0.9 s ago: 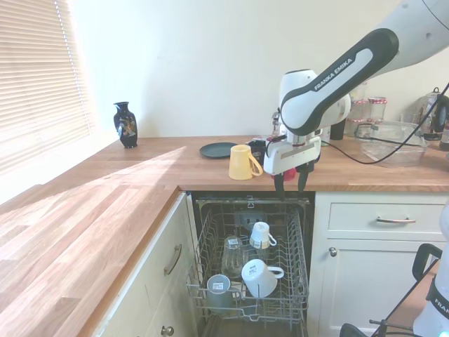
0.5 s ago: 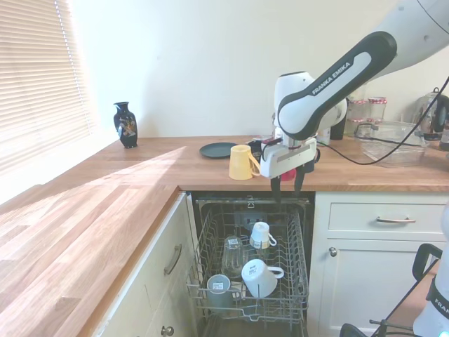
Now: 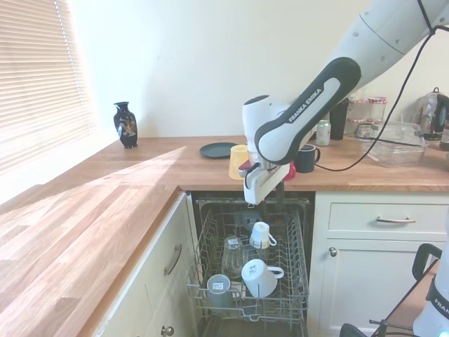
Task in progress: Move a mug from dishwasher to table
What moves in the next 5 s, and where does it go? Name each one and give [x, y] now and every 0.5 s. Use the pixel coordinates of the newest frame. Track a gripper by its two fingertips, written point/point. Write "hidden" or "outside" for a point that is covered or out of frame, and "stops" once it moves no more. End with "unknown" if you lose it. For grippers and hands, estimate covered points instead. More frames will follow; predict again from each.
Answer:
large white mug: [260, 278] [260, 278] [260, 278] [260, 278] [260, 278] [260, 278] [260, 278] [259, 279] [257, 278] [255, 278] [248, 271]
gripper: [279, 207]/[266, 222] [273, 221]/[267, 238] [270, 232]/[266, 250] [271, 254]/[269, 273] [277, 262]/[276, 282] [279, 270]/[279, 291] [278, 269]/[279, 289] [275, 272]/[276, 292] [273, 276]/[274, 290] [273, 282]/[273, 285] [267, 274]/[267, 276]

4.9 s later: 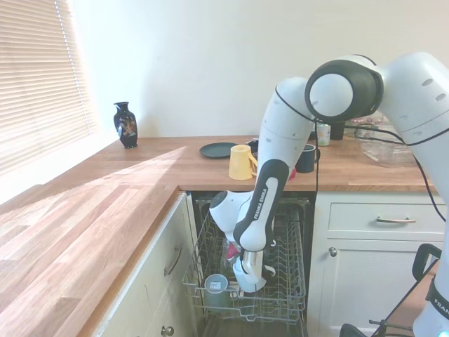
large white mug: [251, 274] [236, 259] [228, 248] [221, 214] [210, 192] [203, 164] [201, 159] [204, 165] [205, 167] stops
gripper: [269, 277]/[269, 279] [253, 253]/[252, 255] [246, 244]/[245, 246] [239, 215]/[238, 217] [228, 196]/[227, 198] [218, 167]/[217, 168] [215, 167]/[213, 168] [218, 172]/[216, 173] [220, 177]/[218, 178] stops

